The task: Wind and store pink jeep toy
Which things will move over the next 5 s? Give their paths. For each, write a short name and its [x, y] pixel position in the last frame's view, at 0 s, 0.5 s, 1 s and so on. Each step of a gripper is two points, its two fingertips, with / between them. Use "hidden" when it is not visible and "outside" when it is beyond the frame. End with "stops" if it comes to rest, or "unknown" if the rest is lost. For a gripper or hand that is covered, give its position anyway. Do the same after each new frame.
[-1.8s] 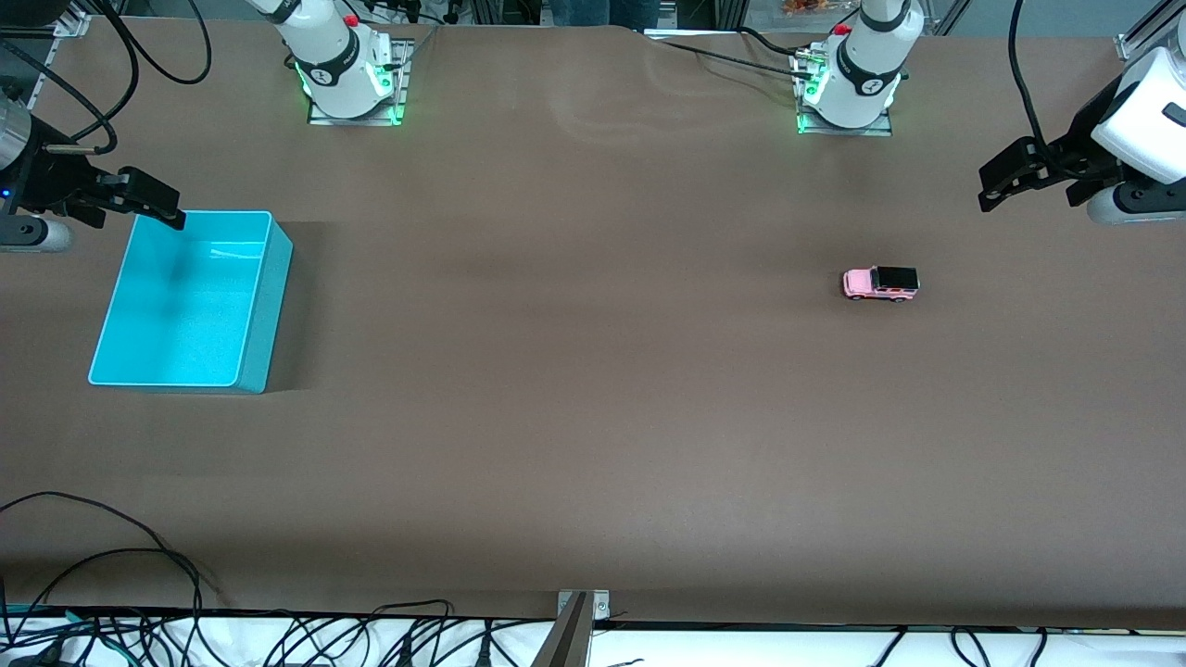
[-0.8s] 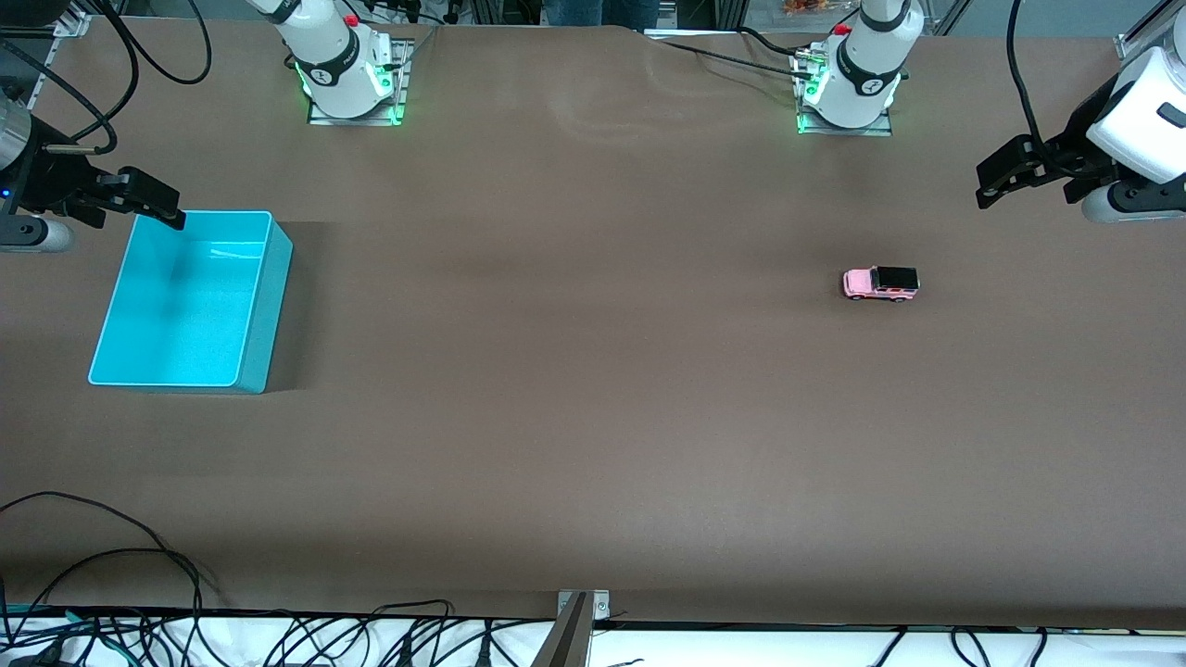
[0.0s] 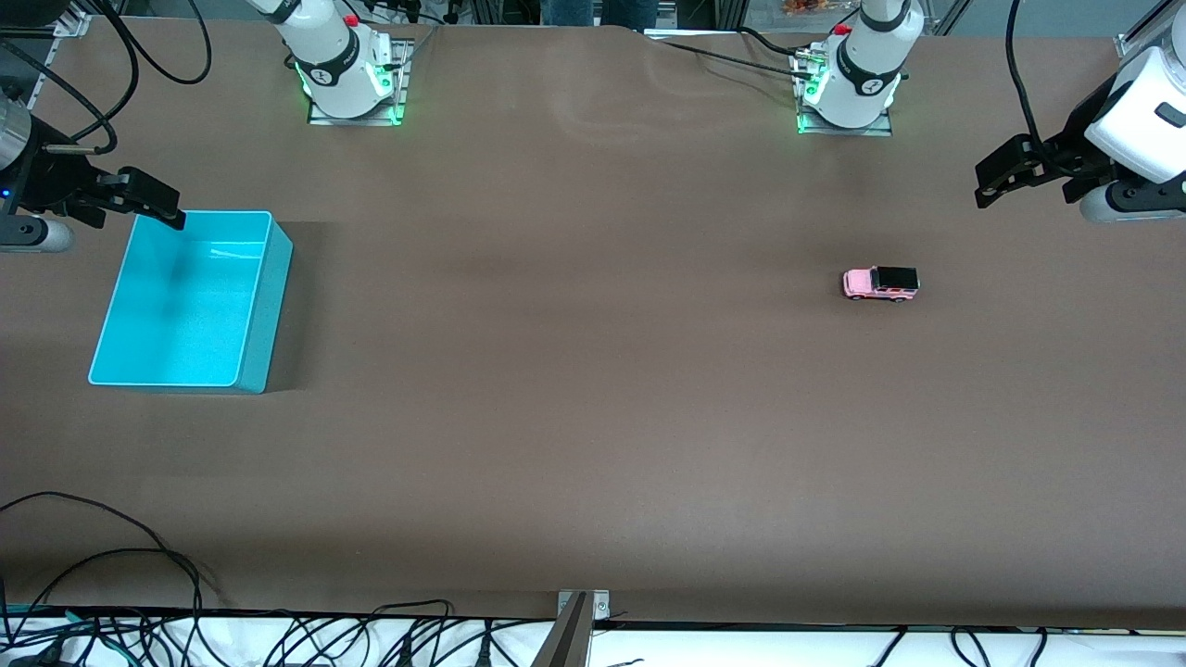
robot's left gripper: [983, 198]/[1063, 194] [983, 198]/[1063, 194] [983, 198]/[1063, 194] [983, 198]/[1063, 193] [975, 207]/[1053, 202] [942, 244]/[1015, 240] [930, 272]/[998, 267] [901, 303]/[961, 299] [873, 304]/[927, 301] [866, 291]/[915, 298] [870, 275]/[913, 301]

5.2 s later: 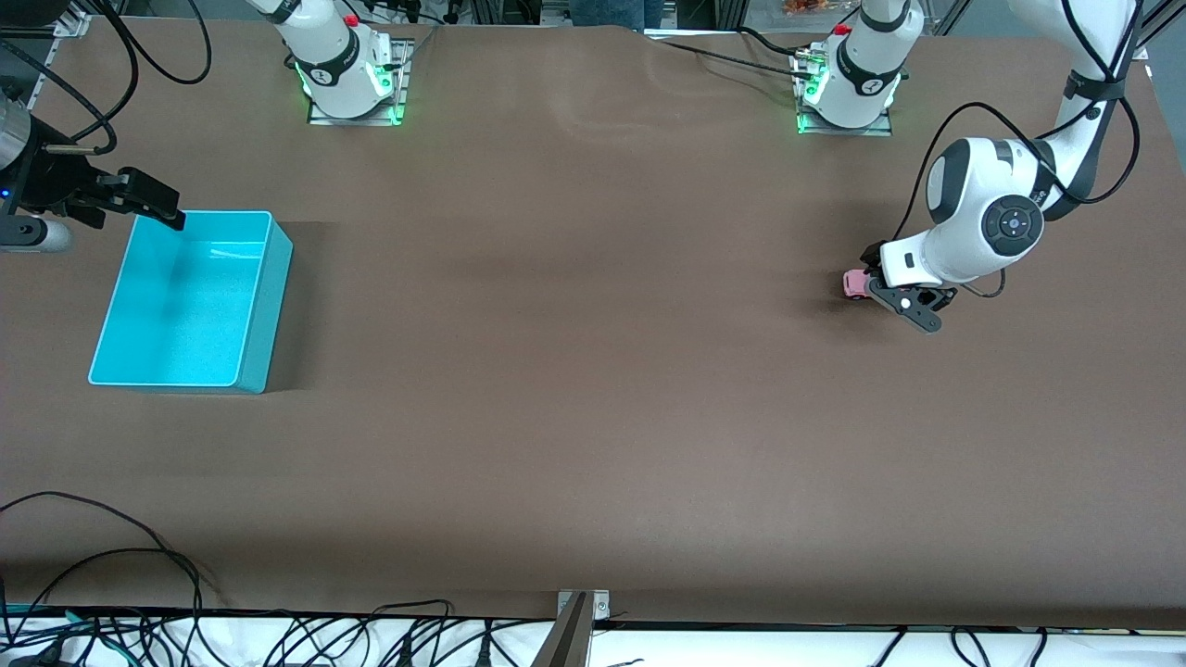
pink toy jeep with black roof: [880, 283] [880, 283] [880, 283] [880, 283] [881, 284] [883, 287] [885, 296] [878, 300] [883, 300] [894, 300] [898, 301]
robot's left gripper: [869, 269]/[910, 298] [869, 254]/[899, 291] [871, 249]/[896, 289] [878, 255]/[896, 297] [879, 264]/[894, 306] [883, 275]/[891, 299] [886, 285]/[891, 309] [875, 286]/[879, 309] [882, 287]/[887, 310] [901, 287]/[908, 311] [901, 287]/[908, 311]

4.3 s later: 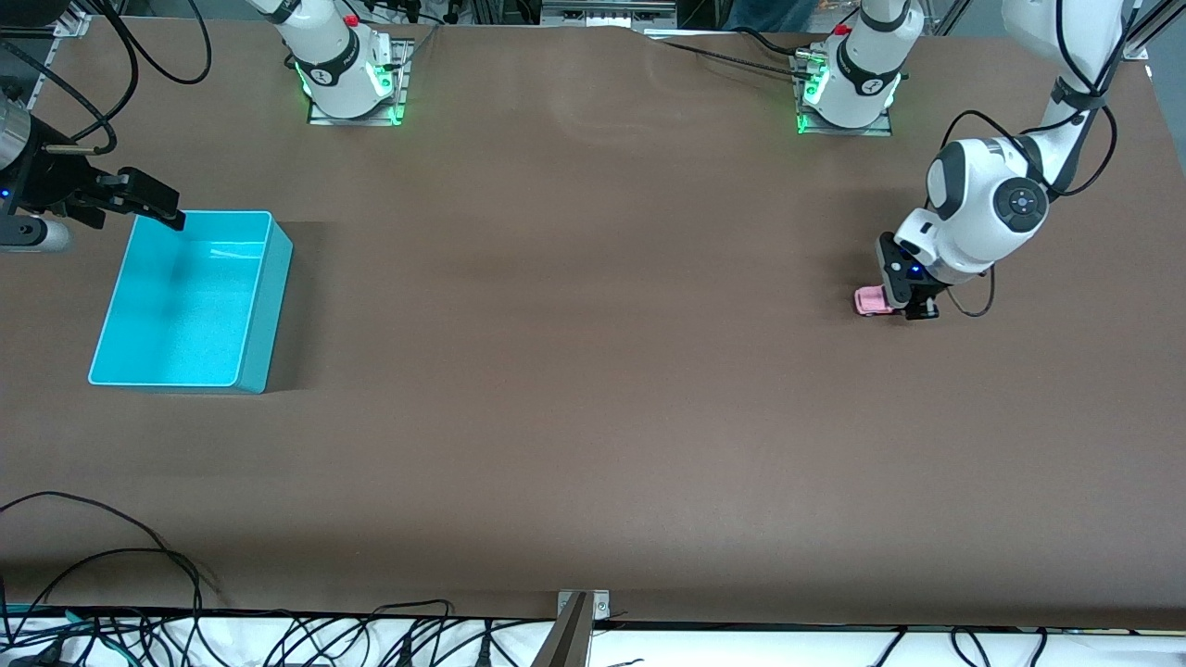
pink toy jeep with black roof: [893, 300] [896, 301] [900, 301] [902, 302] [902, 302] [902, 302] [941, 310] [953, 311] [972, 310] [997, 309] [991, 313]
robot's left gripper: [893, 287]/[900, 311] [901, 287]/[908, 311] [901, 287]/[908, 311] [902, 287]/[909, 311] [902, 287]/[909, 311] [902, 287]/[909, 311] [937, 296]/[946, 319] [954, 297]/[962, 320] [976, 296]/[985, 319] [997, 295]/[1006, 319] [1005, 296]/[1018, 332]

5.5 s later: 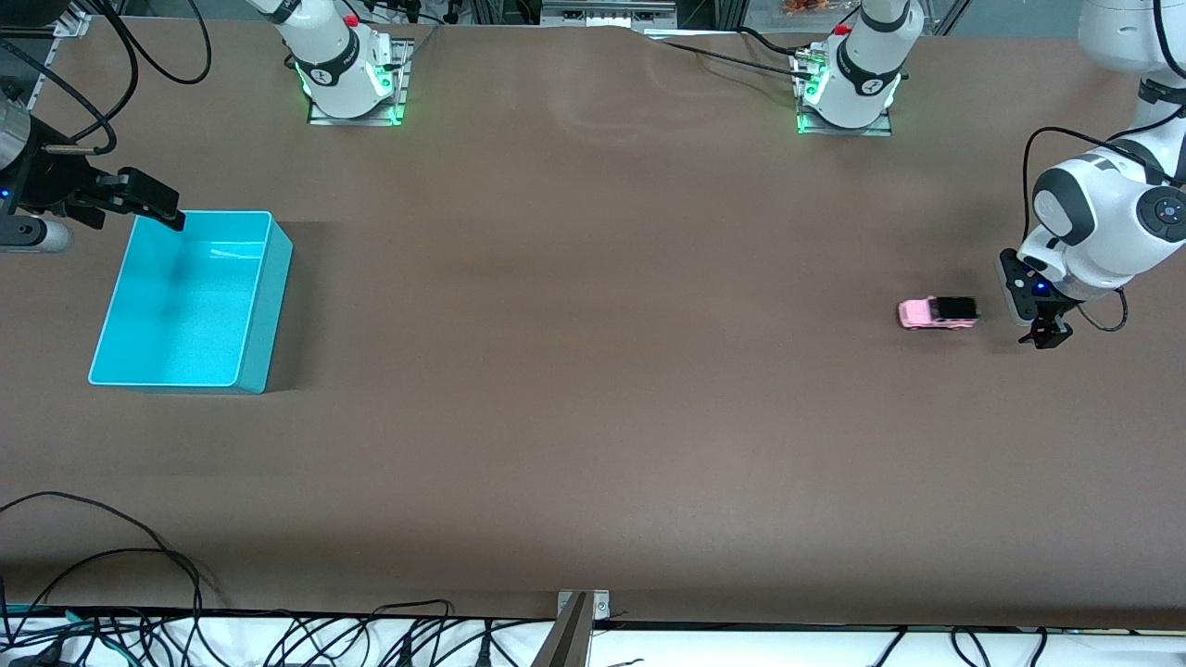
pink toy jeep with black roof: [938, 313] [842, 313] [714, 313] [575, 311] [449, 309] [360, 308] [321, 308] stops
robot's left gripper: [1010, 295]/[1024, 340] [1009, 295]/[1024, 339] [1003, 303]/[1016, 347] [1004, 302]/[1018, 347] [1004, 302]/[1018, 347] [1004, 302]/[1019, 347] [1005, 302]/[1019, 347] [1022, 307]/[1040, 352] [1071, 299]/[1103, 345] [1089, 267]/[1126, 313] [1080, 220]/[1124, 273]
robot's right gripper: [104, 221]/[177, 223] [104, 221]/[177, 223] [104, 221]/[177, 223] [104, 221]/[177, 223] [104, 221]/[177, 223] [104, 221]/[177, 223] [107, 222]/[179, 223] [144, 265]/[212, 237] [210, 320]/[242, 265] [291, 331]/[299, 280] [314, 321]/[317, 273]

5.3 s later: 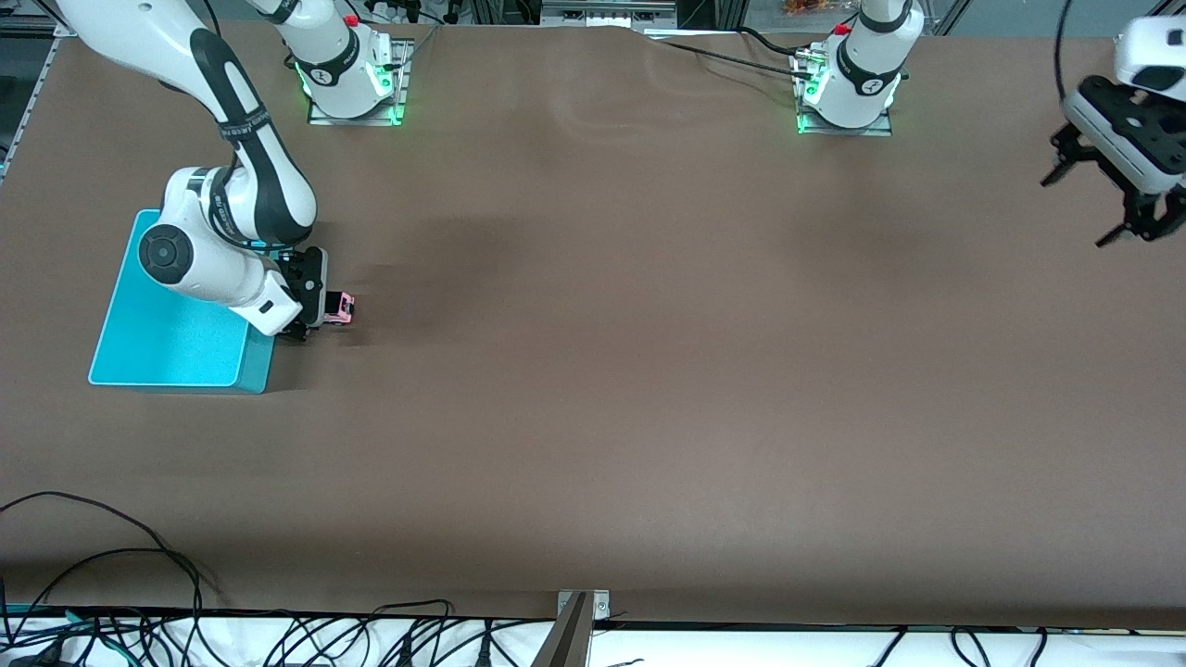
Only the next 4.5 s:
pink toy jeep with black roof: [319, 308] [314, 309] [279, 299] [207, 268] [204, 252] [228, 254] stops
robot's left gripper: [1048, 184]/[1100, 238] [1025, 160]/[1089, 210] [972, 180]/[1052, 194] [971, 207]/[1052, 208] [964, 209]/[1041, 201] [962, 208]/[1039, 200] [968, 209]/[1045, 200] [991, 211]/[1067, 204] [989, 211]/[1065, 205] [979, 218]/[1054, 212]
robot's right gripper: [311, 326]/[315, 280] [316, 322]/[318, 297] [272, 311]/[274, 282] [189, 275]/[190, 245] [209, 265]/[209, 238] [228, 266]/[229, 240] [231, 276]/[233, 238] [204, 299]/[207, 250] [167, 306]/[194, 254] [124, 277]/[183, 243]

